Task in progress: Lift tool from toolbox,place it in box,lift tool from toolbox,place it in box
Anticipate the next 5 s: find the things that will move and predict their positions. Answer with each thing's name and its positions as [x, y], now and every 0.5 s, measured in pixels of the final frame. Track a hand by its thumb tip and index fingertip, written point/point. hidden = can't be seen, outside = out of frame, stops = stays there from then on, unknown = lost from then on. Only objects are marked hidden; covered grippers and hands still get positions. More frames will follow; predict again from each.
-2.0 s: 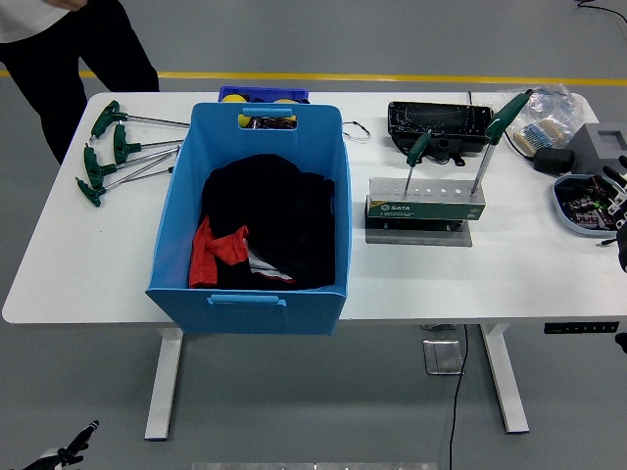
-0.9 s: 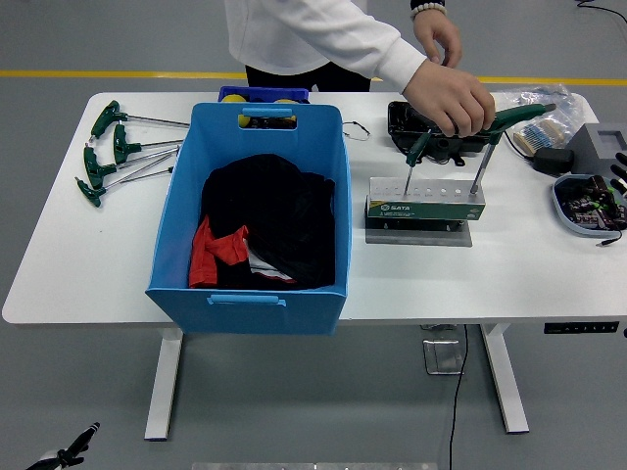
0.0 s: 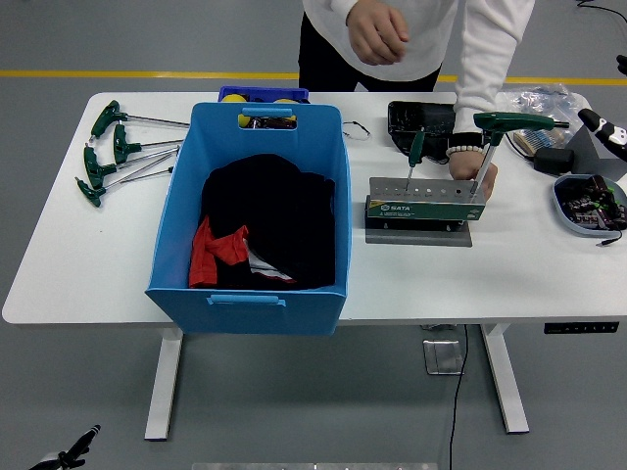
left robot hand: [98, 427]/[89, 449] [99, 426]/[90, 447] [101, 412]/[92, 434] [102, 404]/[92, 425] [101, 395]/[91, 417] [100, 388]/[87, 417] [100, 381]/[86, 411] [99, 381]/[85, 411] [98, 386]/[84, 417] [96, 392]/[83, 423] [93, 401]/[80, 432]
right robot hand: [580, 113]/[617, 58] [501, 142]/[526, 63] [495, 132]/[518, 80] [478, 141]/[495, 98] [475, 146]/[504, 108] [472, 144]/[510, 109] [466, 144]/[507, 110] [464, 143]/[506, 111] [466, 146]/[506, 111] [469, 152]/[502, 113] [474, 152]/[498, 113]
human hand on the left: [407, 38]/[403, 54] [283, 23]/[276, 31] [282, 17]/[280, 26] [277, 13]/[274, 22] [272, 11]/[269, 19] [271, 12]/[269, 20] [271, 13]/[269, 23] [270, 15]/[268, 25] [269, 16]/[267, 26] [271, 18]/[269, 27] [273, 22]/[270, 31]

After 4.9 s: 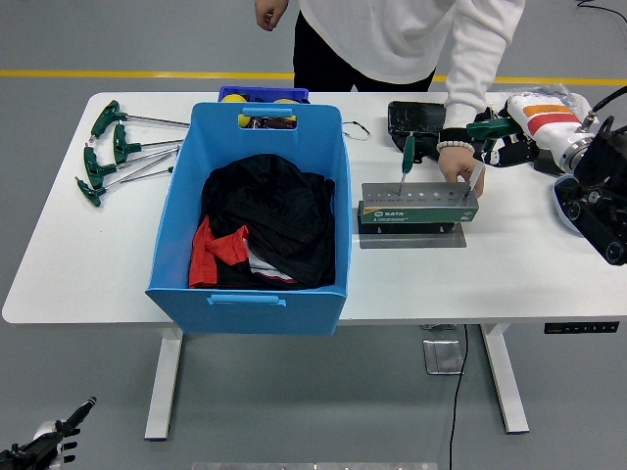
large green T-handle hex key: [499, 144] [498, 129] [502, 115] [512, 90] [509, 59] [447, 29] [318, 47] [283, 125] [302, 169] [290, 183] [259, 230]
left robot hand: [94, 399]/[80, 431] [90, 405]/[76, 438] [84, 413]/[70, 446] [79, 422]/[64, 455] [73, 428]/[58, 462] [71, 430]/[54, 466] [69, 428]/[52, 464] [67, 423]/[51, 457] stops
right robot hand: [474, 156]/[498, 117] [474, 135]/[501, 99] [485, 118]/[508, 79] [495, 93]/[522, 50] [495, 57]/[520, 19] [443, 20]/[466, 0] [313, 46]/[327, 14] [277, 137]/[274, 78] [305, 177]/[293, 124] [312, 166]/[306, 132] [315, 152]/[311, 129]
human hand on the right: [451, 185]/[477, 198] [449, 182]/[476, 196] [456, 180]/[480, 203] [458, 178]/[482, 199] [421, 170]/[440, 188] [381, 170]/[397, 181] [382, 180]/[398, 185] stops

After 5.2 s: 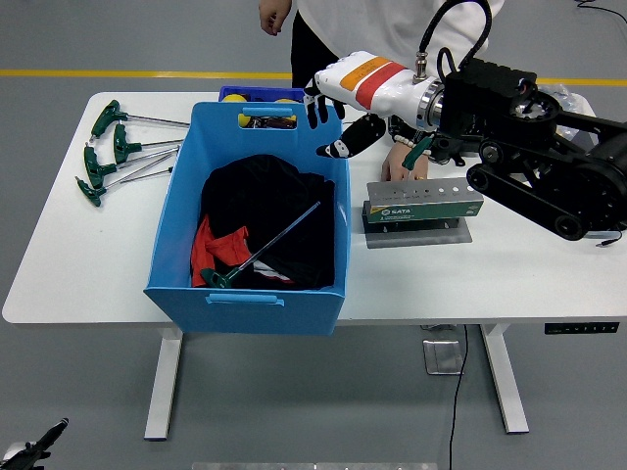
small green T-handle hex key: [414, 162] [414, 162] [413, 163] [412, 163] [413, 165] [415, 169] [419, 175] [429, 179] [436, 181] [429, 176] [422, 173]
green and grey metal tool rack: [422, 211] [422, 211] [422, 212] [422, 212] [423, 213] [425, 216] [430, 221] [440, 221] [446, 226] [440, 229] [437, 230]
left robot hand: [66, 420]/[51, 454] [70, 418]/[55, 452] [75, 411]/[60, 444] [79, 402]/[65, 434] [85, 389]/[71, 421] [88, 379]/[74, 411] [89, 376]/[74, 406] [89, 374]/[75, 404] [89, 376]/[74, 406] stops
right robot hand: [317, 151]/[312, 127] [337, 161]/[337, 140] [360, 184]/[359, 161] [391, 198]/[389, 174] [411, 205]/[407, 179] [417, 209]/[414, 182] [424, 216]/[422, 189] [431, 217]/[435, 190] [425, 211]/[441, 185] [412, 201]/[433, 175] [402, 197]/[424, 169]
human hand on the right: [384, 182]/[398, 186] [385, 182]/[398, 186] [386, 183]/[399, 187] [387, 183]/[400, 187] [387, 184]/[400, 188] [390, 186]/[402, 191] [394, 191]/[407, 196] [402, 193]/[414, 197] [405, 198]/[418, 202] [401, 199]/[414, 204] [398, 198]/[411, 203]

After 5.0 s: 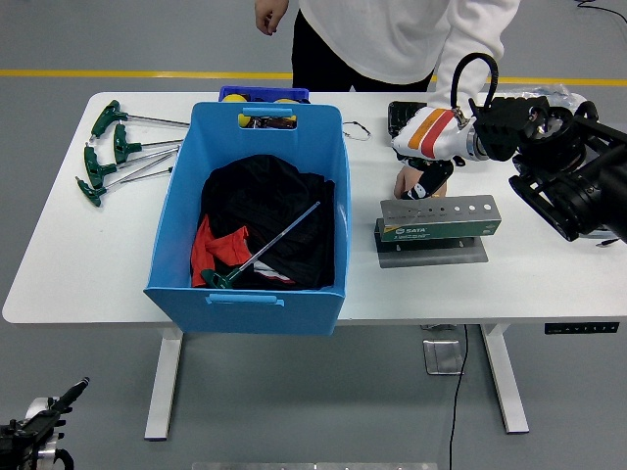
small green T-handle hex key: [422, 173] [431, 162] [437, 147] [410, 123] [330, 99] [264, 121] [255, 230] [252, 281] stops
green and grey metal tool rack: [437, 230] [443, 226] [444, 225] [432, 210] [422, 204] stops
left robot hand: [87, 379]/[72, 409] [80, 389]/[65, 419] [70, 401]/[54, 434] [63, 409]/[48, 441] [63, 410]/[47, 443] [65, 405]/[49, 437] [66, 406]/[50, 438] [68, 410]/[51, 442] [71, 415]/[54, 446] [76, 416]/[60, 448] [79, 418]/[64, 449]
right robot hand: [402, 197]/[424, 169] [410, 184]/[431, 157] [416, 168]/[436, 141] [387, 143]/[407, 113] [302, 119]/[326, 89] [242, 142]/[259, 112] [250, 186]/[245, 155] [283, 164]/[268, 124] [357, 115]/[350, 69] [468, 85]/[469, 54] [549, 102]/[536, 93]
human hand on the left: [272, 26]/[269, 35] [278, 25]/[274, 34] [286, 23]/[282, 32] [284, 15]/[280, 23] [297, 8]/[289, 16] [276, 23]/[264, 40] outside outside outside outside outside
human hand on the right: [398, 198]/[411, 203] [405, 194]/[418, 200] [406, 192]/[419, 198] [393, 173]/[407, 181] [382, 160]/[399, 172] outside outside outside outside outside outside

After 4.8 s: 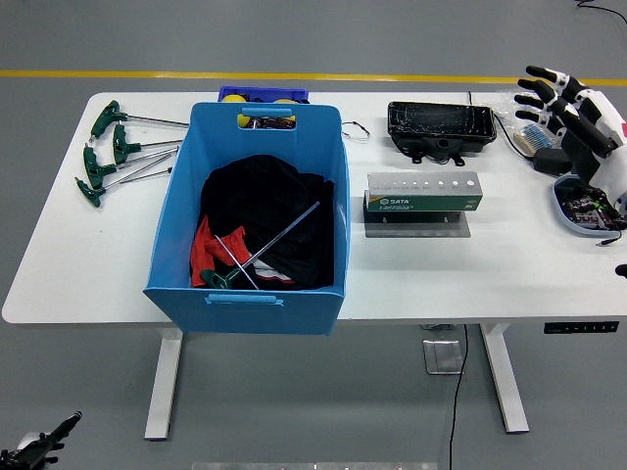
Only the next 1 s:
left robot hand: [79, 414]/[65, 446] [79, 423]/[64, 455] [83, 428]/[69, 461]
right robot hand: [533, 84]/[527, 70] [574, 129]/[549, 128] [588, 142]/[553, 143]

